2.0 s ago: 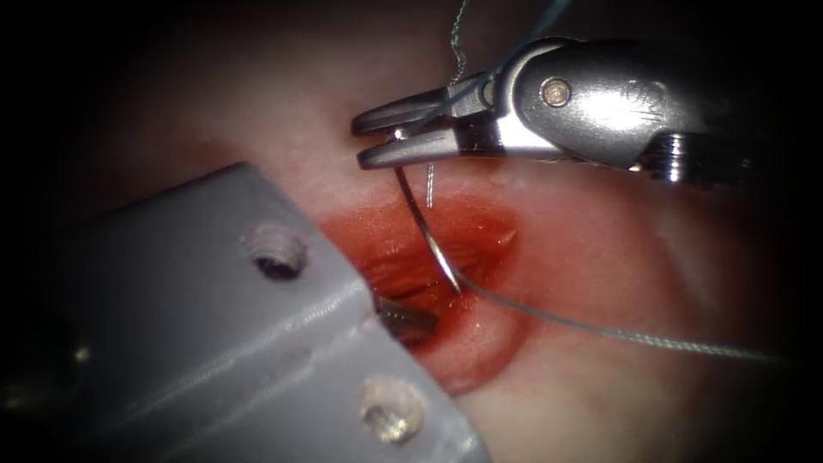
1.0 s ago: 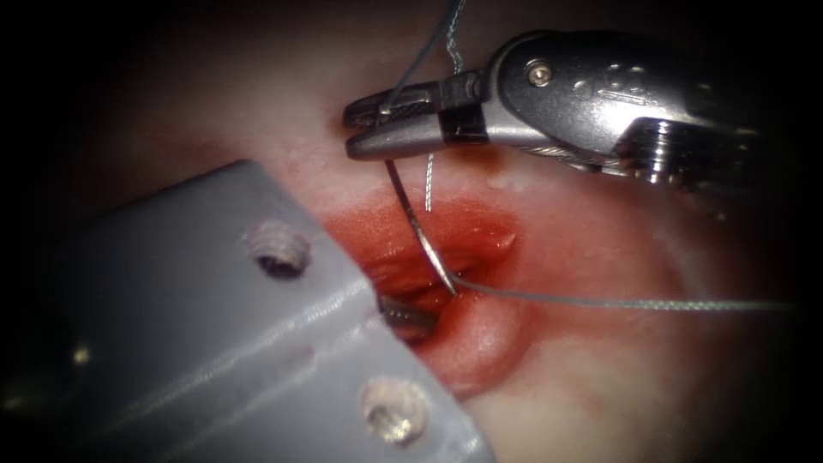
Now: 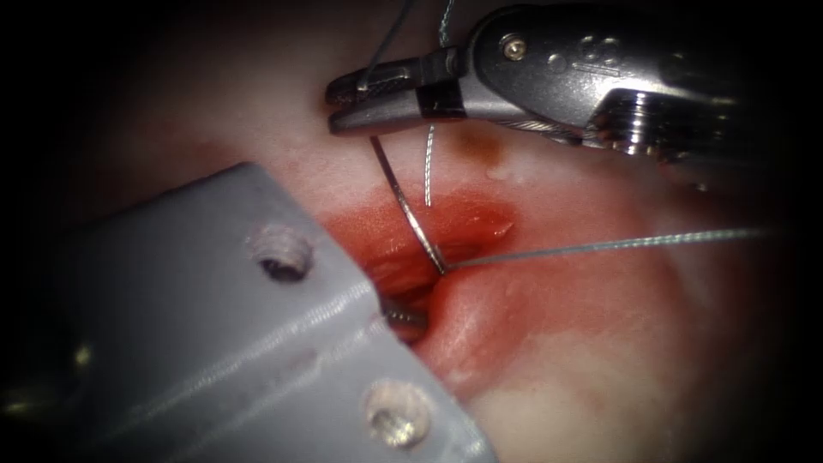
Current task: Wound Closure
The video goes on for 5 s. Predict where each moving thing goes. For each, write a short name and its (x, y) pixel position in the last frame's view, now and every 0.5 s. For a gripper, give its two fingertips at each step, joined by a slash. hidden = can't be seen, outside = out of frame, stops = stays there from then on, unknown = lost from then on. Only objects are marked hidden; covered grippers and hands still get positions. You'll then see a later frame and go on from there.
curved suture needle: (406, 201) (406, 199) (408, 194) (403, 185) (401, 184) (403, 190) (406, 198) (410, 205) (414, 212) (414, 208) (419, 215)
green braided suture thread: (531, 174) (530, 174) (530, 161) (530, 153) (530, 154) (530, 161) (530, 164) (530, 168) stops
right gripper: (327, 93)/(331, 125) (331, 87)/(331, 117) (329, 78)/(332, 111) (319, 60)/(323, 92) (313, 54)/(316, 86) (310, 62)/(314, 94) (312, 73)/(317, 106) (315, 85)/(320, 118) (318, 96)/(323, 130) (319, 82)/(324, 113) (325, 90)/(329, 121)

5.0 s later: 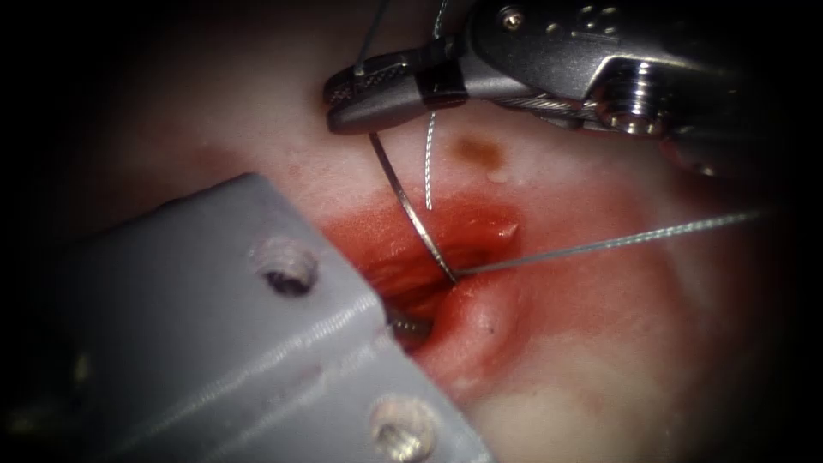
curved suture needle: (419, 215) (431, 226) (460, 258) (470, 296) (486, 313) (506, 316) (505, 313) (498, 310) (501, 286) (511, 247) (433, 158)
green braided suture thread: (530, 171) (530, 171) (530, 170) (526, 171) (526, 172) (529, 173) (530, 172) (528, 171) (527, 171) (527, 173) (514, 164)
left gripper: (444, 329)/(438, 345) (444, 329)/(438, 345) (440, 331)/(435, 347) (429, 339)/(424, 355) (412, 303)/(405, 364) (391, 237)/(380, 376) (419, 253)/(397, 413) (472, 291)/(465, 384) (510, 312)/(510, 366) (536, 322)/(539, 354) (458, 184)/(461, 203)
right gripper: (325, 90)/(329, 121) (339, 102)/(345, 131) (375, 149)/(379, 174) (398, 228)/(400, 243) (416, 261)/(418, 271) (431, 262)/(433, 273) (428, 253)/(431, 265) (422, 253)/(424, 264) (434, 197)/(434, 222) (457, 102)/(455, 154) (402, 175)/(402, 214)

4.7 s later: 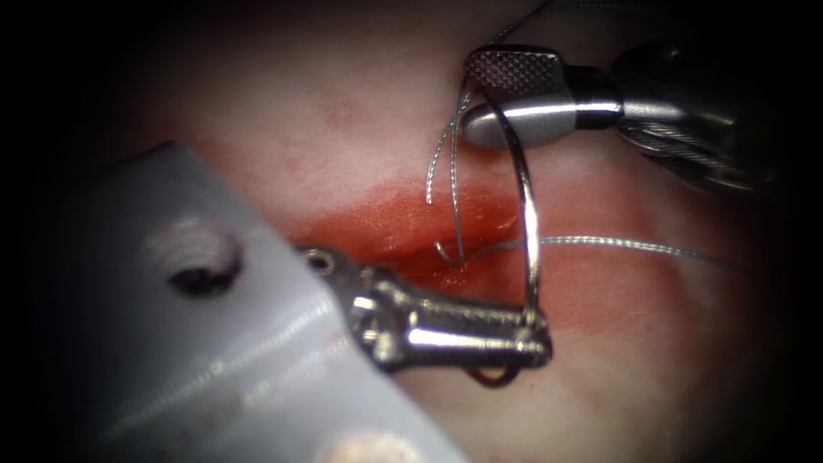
curved suture needle: (514, 231) (379, 108) (216, 73) (167, 71) (146, 59) (141, 57) (147, 58) (175, 64) (181, 58) (203, 62) (252, 80)
green braided suture thread: (527, 174) (506, 158) (471, 154) (463, 156) (461, 155) (460, 154) (464, 154) (476, 171) (478, 159) (484, 139) (499, 130)
left gripper: (547, 325)/(550, 350) (399, 90)/(401, 105) (233, 56)/(235, 70) (179, 41)/(181, 55) (153, 30)/(156, 44) (146, 28)/(148, 42) (145, 30)/(148, 44) (148, 37)/(150, 51) (155, 83)/(157, 96) (204, 121)/(197, 172) (278, 138)/(258, 254)
right gripper: (467, 64)/(463, 126) (359, 249)/(361, 273) (475, 343)/(481, 359) (457, 233)/(464, 274) (430, 233)/(438, 326) (434, 255)/(438, 319) (422, 273)/(425, 301) (459, 329)/(463, 345) (474, 274)/(479, 292) (475, 174)/(481, 195) (492, 104)/(497, 129)

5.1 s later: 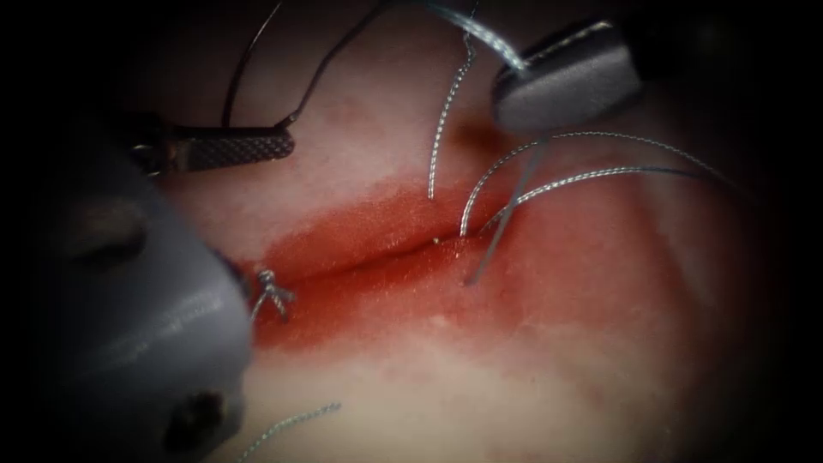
curved suture needle: (262, 84) (251, 96) (241, 108) (237, 112) (207, 110) (162, 101) (162, 98) (167, 97) stops
green braided suture thread: (502, 129) (500, 132) (499, 135) (499, 132) (501, 136) (508, 145) (514, 147) (516, 143) (530, 147) (549, 176) (568, 212)
left gripper: (293, 141)/(270, 270) (264, 120)/(249, 227) (243, 108)/(236, 191) (258, 134)/(257, 183) (238, 145)/(240, 173) (189, 137)/(191, 163) (187, 136)/(189, 162) (192, 140)/(193, 167) (195, 146)/(196, 173) stops
right gripper: (495, 90)/(500, 116) (500, 111)/(506, 139) (507, 127)/(514, 156) (522, 120)/(529, 149) (559, 81)/(579, 156) (565, 117)/(592, 248) (463, 244)/(474, 358) (433, 242)/(436, 280) (524, 59)/(527, 81) outside outside

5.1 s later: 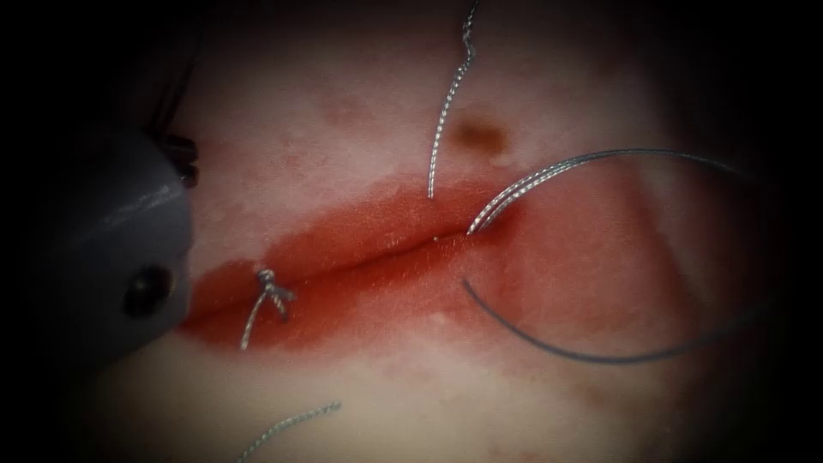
curved suture needle: (172, 96) (168, 99) (162, 99) hidden hidden (125, 94) (138, 109) (142, 114) (143, 117) (140, 121) (146, 125)
green braided suture thread: (572, 219) (547, 225) (540, 225) (472, 213) (431, 207) (431, 209) (431, 206) (431, 206) (433, 205) (433, 200) (457, 215)
left gripper: (195, 148)/(197, 175) (193, 147)/(194, 175) (185, 145)/(186, 171) outside outside outside (90, 128)/(90, 147) (95, 131)/(95, 151) (98, 132)/(98, 152) (97, 132)/(97, 152) (107, 135)/(107, 156)
right gripper: outside (457, 262)/(463, 369) (485, 288)/(480, 383) (583, 248)/(595, 341) (595, 244)/(609, 305) (479, 291)/(482, 306) (436, 293)/(423, 321) (460, 254)/(449, 343) (430, 248)/(445, 355) (430, 300)/(435, 331) (532, 399)/(536, 418)

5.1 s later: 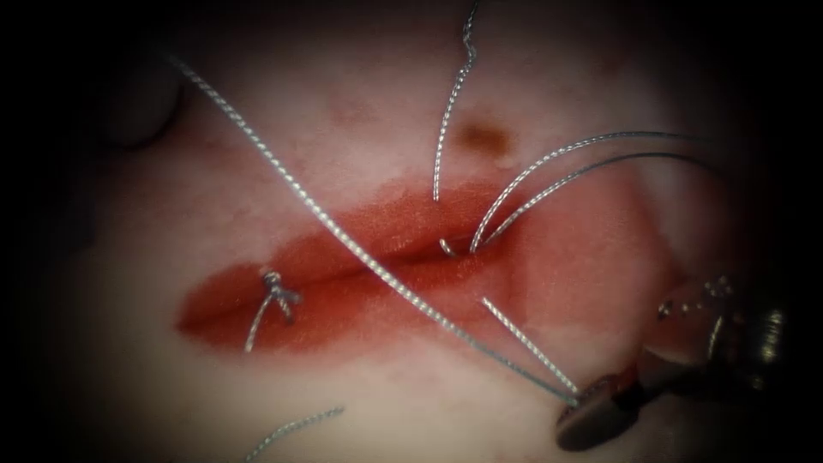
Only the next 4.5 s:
curved suture needle: (148, 126) (257, 228) hidden hidden hidden hidden hidden hidden hidden hidden
green braided suture thread: (463, 219) (482, 231) (536, 210) stops
left gripper: (109, 135)/(109, 157) (216, 237)/(216, 260) (152, 227)/(152, 250) (127, 209)/(127, 233) (171, 209)/(171, 232) (225, 211)/(221, 233) (239, 195)/(224, 277) (220, 373)/(154, 431) (326, 361)/(278, 442) (392, 347)/(343, 449)
right gripper: (558, 422)/(562, 441) outside (634, 403)/(688, 461) (641, 199)/(652, 334) (544, 194)/(528, 317) (433, 246)/(414, 358) (446, 248)/(430, 361) (462, 248)/(449, 364) (463, 248)/(450, 365) (629, 155)/(620, 269)

